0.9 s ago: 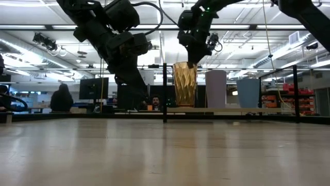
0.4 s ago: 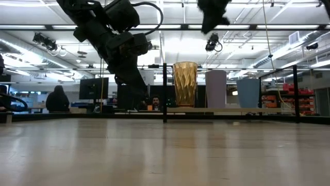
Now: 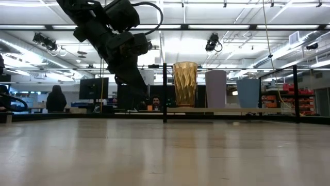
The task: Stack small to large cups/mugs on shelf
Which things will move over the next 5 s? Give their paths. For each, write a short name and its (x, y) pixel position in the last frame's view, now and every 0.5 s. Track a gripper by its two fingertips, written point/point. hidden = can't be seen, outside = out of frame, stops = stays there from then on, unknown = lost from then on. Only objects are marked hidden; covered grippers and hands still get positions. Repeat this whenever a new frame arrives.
robot's left gripper: (145, 91)/(146, 90) (145, 91)/(145, 90) (158, 28)/(157, 26) outside outside outside outside outside (81, 20)/(80, 19) (83, 35)/(82, 34) (83, 42)/(82, 42)
robot's right gripper: outside outside outside outside outside outside outside outside outside outside outside/(307, 3)

